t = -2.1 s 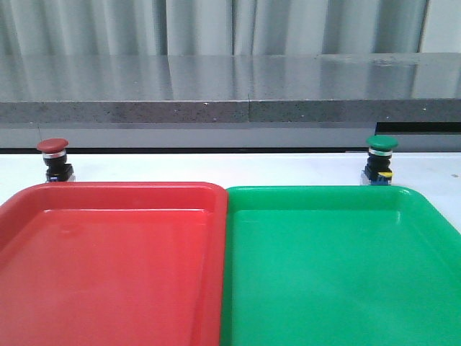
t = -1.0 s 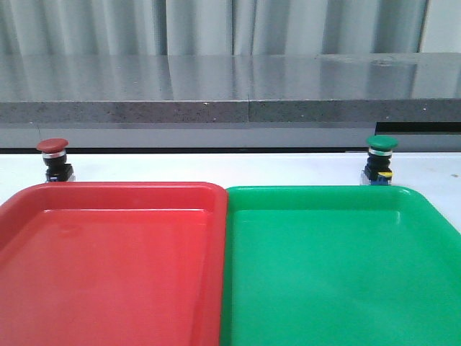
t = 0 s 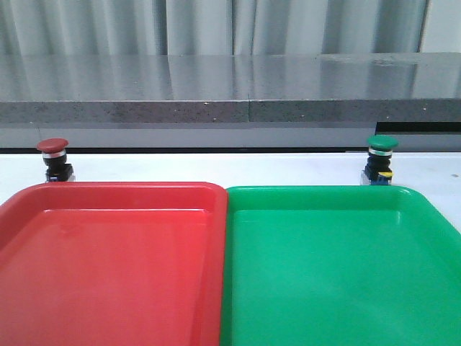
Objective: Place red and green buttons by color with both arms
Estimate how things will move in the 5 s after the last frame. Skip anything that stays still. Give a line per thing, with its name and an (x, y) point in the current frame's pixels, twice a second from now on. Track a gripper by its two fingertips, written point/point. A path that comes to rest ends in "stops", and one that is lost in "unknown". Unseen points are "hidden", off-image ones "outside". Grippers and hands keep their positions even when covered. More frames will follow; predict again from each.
red push button: (56, 164) (56, 164) (56, 164) (56, 164) (55, 164) (54, 159) (55, 135) (67, 96) (78, 148) (89, 203) (92, 221)
robot's left gripper: outside outside outside/(48, 67) (29, 138)/(75, 134) (36, 167)/(81, 163) (50, 161)/(73, 159) (52, 133)/(74, 131) (58, 82)/(81, 78) (79, 139)/(105, 135) (84, 190)/(111, 186) (89, 215)/(116, 212)

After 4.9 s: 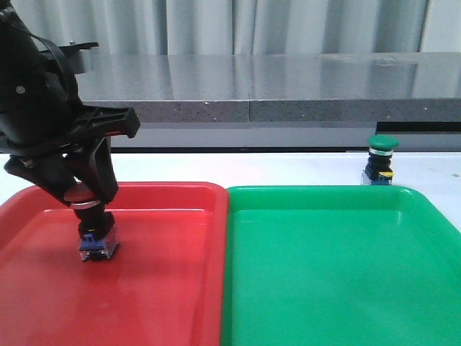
robot's left gripper: (89, 216)/(116, 213) (87, 217)/(121, 213) (93, 183)/(128, 178) (77, 88)/(87, 86) outside outside stops

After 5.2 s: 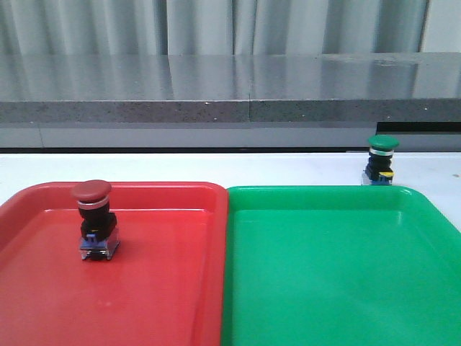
green push button: (380, 162) (380, 162) (380, 162) (380, 162) (380, 162) (380, 159) (381, 125) (361, 71) (339, 147) (324, 204) (323, 221)
robot's right gripper: outside outside outside (366, 114)/(419, 116) (361, 136)/(409, 140) (364, 160)/(396, 163) (369, 108)/(398, 110) (341, 62)/(375, 67) (306, 179)/(342, 184) (306, 196)/(342, 200) (299, 199)/(352, 205)

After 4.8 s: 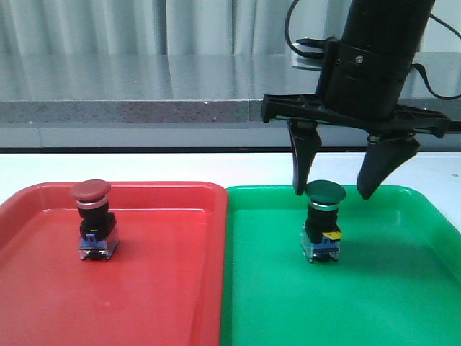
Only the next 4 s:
robot's right gripper: (298, 199)/(350, 205) (305, 153)/(358, 160) (427, 13)/(427, 13) outside stops

